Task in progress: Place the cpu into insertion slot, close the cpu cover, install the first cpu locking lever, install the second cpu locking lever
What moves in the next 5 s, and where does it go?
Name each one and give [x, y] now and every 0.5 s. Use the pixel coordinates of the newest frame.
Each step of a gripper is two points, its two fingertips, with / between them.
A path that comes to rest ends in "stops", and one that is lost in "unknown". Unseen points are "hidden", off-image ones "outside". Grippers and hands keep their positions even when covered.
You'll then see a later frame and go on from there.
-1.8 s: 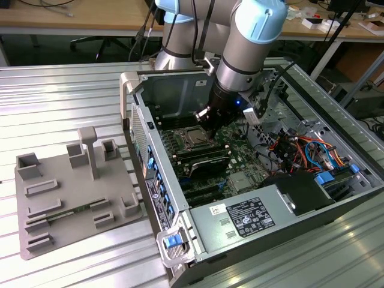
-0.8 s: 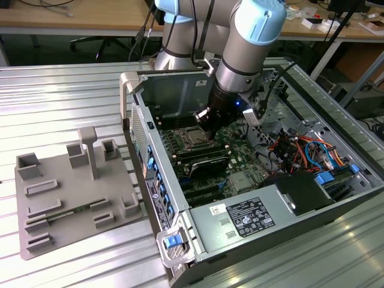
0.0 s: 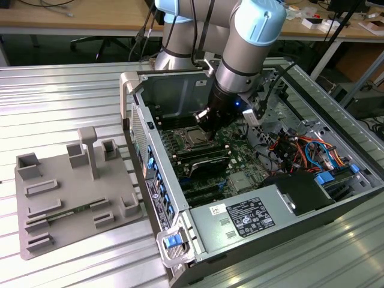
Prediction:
gripper: [211, 134]/[211, 135] [212, 135]/[212, 135] [213, 137]/[213, 137] [214, 140]/[214, 140] [214, 141]/[214, 141] [213, 142]/[213, 142] [212, 143]/[212, 143] stops

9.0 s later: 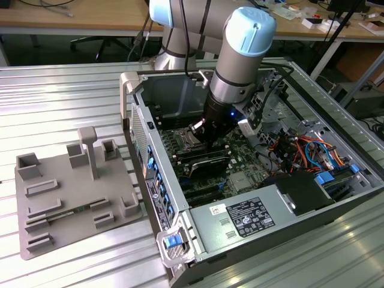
gripper: [208, 145]/[208, 145] [208, 145]/[208, 145] [208, 145]/[208, 145] [208, 145]/[208, 146] [207, 146]/[207, 146] [206, 146]/[206, 146] [203, 146]/[203, 146] [200, 147]/[200, 147] [198, 146]/[198, 146] [196, 146]/[196, 146] [192, 147]/[192, 147]

